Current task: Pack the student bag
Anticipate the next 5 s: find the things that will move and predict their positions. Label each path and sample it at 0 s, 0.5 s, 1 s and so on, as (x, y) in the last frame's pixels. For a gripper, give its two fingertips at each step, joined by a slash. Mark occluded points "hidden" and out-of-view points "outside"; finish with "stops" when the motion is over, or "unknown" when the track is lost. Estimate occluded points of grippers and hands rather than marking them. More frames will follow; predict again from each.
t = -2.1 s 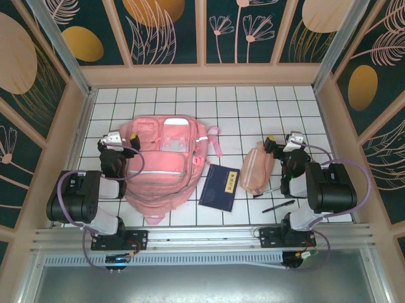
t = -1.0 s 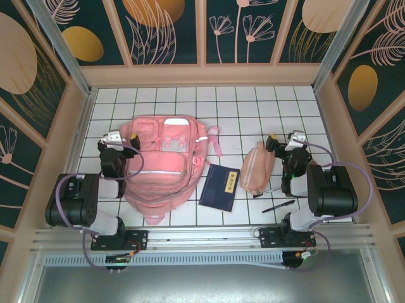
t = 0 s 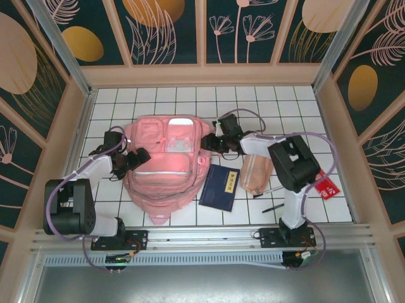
pink backpack: (167, 165) (164, 155) (162, 146) (159, 136) (165, 138) (168, 138) (174, 133) (177, 130) stops
robot's left gripper: (130, 171)/(147, 160) (123, 132)/(142, 123) (168, 142)/(189, 146) (172, 146)/(173, 147) (170, 137)/(170, 137) (172, 135)/(172, 135) (181, 131)/(181, 131) (192, 130)/(192, 130) (175, 137)/(184, 136) (175, 153)/(188, 152) (172, 157)/(177, 156)
robot's right gripper: (202, 145)/(208, 147) (199, 120)/(201, 121) (221, 120)/(228, 123) (213, 140)/(220, 140) (203, 143)/(208, 137) (204, 147)/(204, 147) (192, 161)/(192, 161) (183, 175)/(184, 171) (207, 159)/(210, 149) (197, 155)/(197, 144) (191, 158)/(191, 155)

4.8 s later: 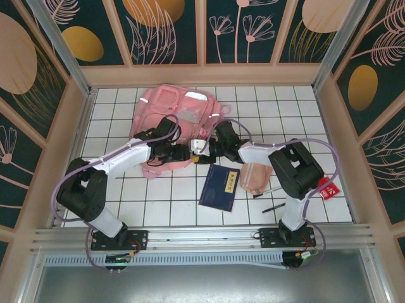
pink backpack: (175, 128) (175, 128) (175, 129) (175, 131) (175, 136) (179, 138) (174, 137) (176, 138) (178, 137) (179, 135) (180, 132)
robot's left gripper: (174, 158)/(186, 156) (171, 155)/(171, 155) (172, 153)/(172, 153) (160, 156)/(160, 156) (132, 162)/(132, 162) (150, 160)/(150, 160) (143, 161)/(143, 161) (137, 166)/(137, 166) (149, 162)/(149, 162) (114, 162)/(114, 162) (144, 171)/(156, 160)
robot's right gripper: (192, 159)/(192, 149) (192, 157)/(192, 157) (187, 159)/(185, 145) (181, 158)/(181, 158) (190, 161)/(190, 160) (172, 172)/(172, 157) (176, 165)/(176, 164) (183, 172)/(184, 157) (168, 171)/(168, 171) (196, 166)/(196, 165) (183, 170)/(184, 157)

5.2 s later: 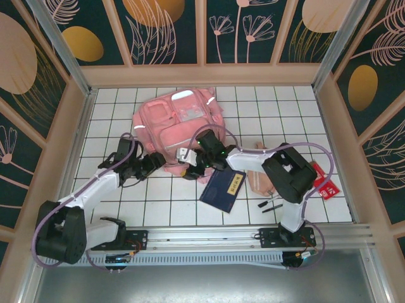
pink backpack: (180, 131) (181, 130) (181, 130) (182, 129) (183, 129) (186, 127) (191, 129) (194, 130) (195, 128) (197, 125) (201, 125)
robot's left gripper: (153, 170)/(164, 162) (161, 170)/(169, 163) (169, 163)/(175, 162) (173, 161)/(178, 163) (179, 162)/(179, 162) (155, 151)/(155, 151) (144, 141)/(153, 141) (199, 131)/(207, 146) (202, 139)/(208, 154) (203, 123)/(203, 123) (195, 95)/(195, 95)
robot's right gripper: (182, 174)/(182, 163) (183, 166)/(183, 165) (191, 162)/(191, 161) (194, 162)/(193, 161) (195, 162)/(195, 161) (199, 159)/(199, 158) (202, 157)/(204, 147) (259, 119)/(281, 127) (257, 147)/(276, 156) (243, 151)/(260, 159) (252, 155)/(269, 164)

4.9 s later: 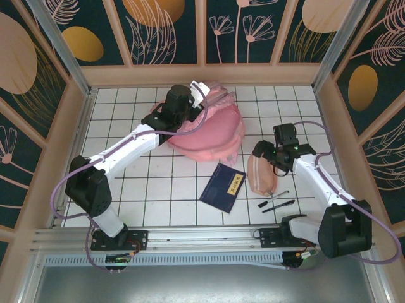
pink backpack: (201, 124) (201, 126) (189, 123) (181, 120) stops
navy notebook with yellow label: (223, 188) (223, 188) (223, 188) (223, 188) (218, 185) (216, 184) (217, 186) (215, 185) (208, 182) (206, 151) (206, 122)
robot's left gripper: (195, 96)/(195, 96) (185, 90)/(185, 90) (176, 95)/(179, 98) (189, 148)/(202, 153) (198, 184)/(211, 184) (199, 184)/(211, 182) (196, 187)/(208, 185) (197, 188)/(209, 185) (201, 190)/(205, 189) (199, 170)/(200, 170) (203, 123)/(204, 123)
robot's right gripper: (258, 152)/(276, 161) (232, 150)/(247, 157) (229, 199)/(242, 204) (229, 201)/(236, 202) (226, 186)/(233, 188) (222, 187)/(227, 189) (225, 187)/(236, 190) (227, 192)/(231, 193) (218, 190)/(220, 190) (217, 176)/(227, 176) (223, 153)/(229, 160)

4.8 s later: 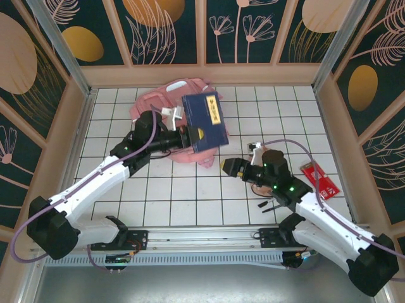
pink backpack: (181, 120) (181, 120) (181, 120) (181, 120) (181, 119) (190, 123) (205, 130) (204, 133) (203, 135) (198, 132) (191, 138)
navy notebook with yellow label: (206, 122) (208, 122) (204, 119) (239, 124) (251, 136) (227, 143) (211, 133) hidden hidden hidden hidden
robot's left gripper: (201, 134)/(202, 134) (208, 131)/(208, 130) (204, 133)/(205, 128) (191, 119)/(205, 123) (188, 128)/(190, 129) (186, 100)/(186, 101) (198, 100)/(198, 100) (199, 101)/(199, 101) (199, 114)/(199, 114) (172, 110)/(186, 114) (166, 133)/(176, 137)
robot's right gripper: (222, 164)/(232, 168) (224, 132)/(226, 143) (217, 121)/(217, 123) (271, 110)/(271, 111) (264, 136)/(265, 138) (236, 144)/(237, 145) (212, 120)/(212, 121) (213, 116)/(217, 128) (244, 133)/(253, 144) (230, 162)/(238, 166) (225, 145)/(228, 147)

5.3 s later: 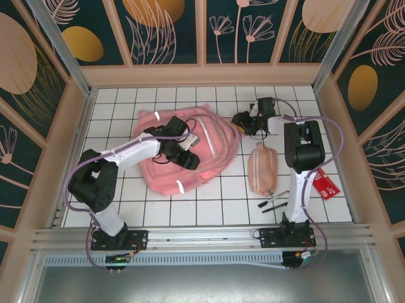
pink backpack: (184, 149) (188, 162) (186, 150) (185, 141) (185, 141) (185, 140) (185, 140) (185, 140) (186, 138) (194, 128) (197, 128)
robot's left gripper: (186, 161)/(195, 165) (182, 137)/(193, 144) (166, 153)/(178, 156) (177, 127)/(187, 136) (192, 168)/(196, 184) (193, 171)/(193, 172) (192, 174)/(192, 174) (190, 173)/(190, 173) (182, 170)/(182, 170) (154, 140)/(162, 148) (158, 162)/(175, 156)
robot's right gripper: (232, 123)/(237, 127) (238, 138)/(246, 144) (228, 172)/(233, 174) (212, 167)/(218, 167) (223, 173)/(231, 170) (216, 183)/(222, 174) (203, 183)/(207, 173) (200, 178)/(202, 173) (207, 169)/(208, 169) (219, 168)/(219, 168) (186, 172)/(186, 171)

